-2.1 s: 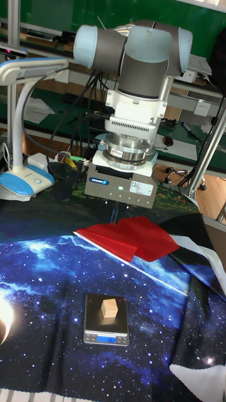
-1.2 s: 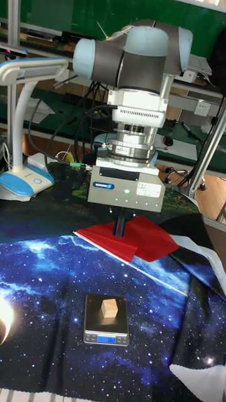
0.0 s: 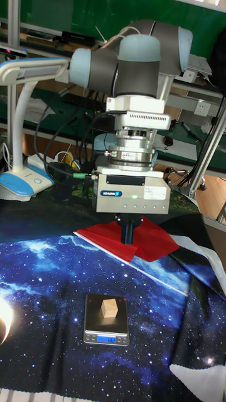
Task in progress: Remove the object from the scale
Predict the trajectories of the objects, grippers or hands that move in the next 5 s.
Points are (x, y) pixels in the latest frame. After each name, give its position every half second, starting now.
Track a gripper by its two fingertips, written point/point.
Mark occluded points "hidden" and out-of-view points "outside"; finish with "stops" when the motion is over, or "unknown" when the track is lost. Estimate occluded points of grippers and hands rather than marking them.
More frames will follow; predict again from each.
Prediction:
robot gripper: (125, 244)/(130, 244) (113, 248)/(117, 248) (112, 249)/(117, 249) (112, 250)/(116, 250) (111, 251)/(116, 251) (112, 251)/(117, 251) (112, 250)/(117, 251) (115, 252)/(120, 252) (114, 268)/(120, 267) (108, 292)/(118, 291) (103, 311)/(116, 309)

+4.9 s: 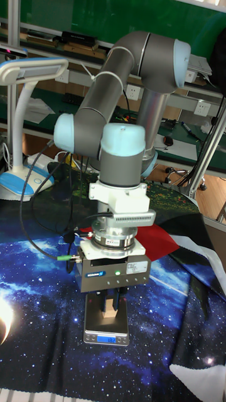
wooden cube: (109, 308) (109, 308) (109, 308) (109, 308) (109, 308) (109, 308) (106, 307) (95, 301) (83, 295) (72, 293) (56, 293)
robot gripper: (104, 311)/(116, 310) (101, 309)/(118, 307) (97, 307)/(121, 305) (94, 306)/(123, 303) (97, 307)/(121, 306) (99, 309)/(119, 308) (99, 309)/(115, 309) (87, 303)/(103, 303) (76, 298)/(92, 298) (64, 295)/(80, 296) (48, 295)/(63, 296)

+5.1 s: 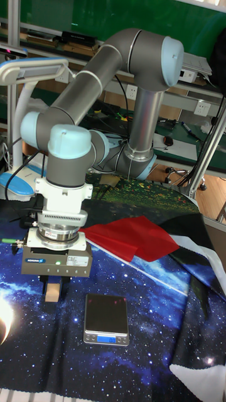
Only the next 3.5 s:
wooden cube: (53, 292) (51, 295) (50, 297) stops
robot gripper: (44, 295)/(60, 296) (43, 297)/(59, 298) (42, 299)/(58, 300) (43, 300)/(58, 300) (44, 300)/(59, 300) (44, 295)/(63, 295) (45, 284)/(70, 283) (46, 273)/(77, 271)

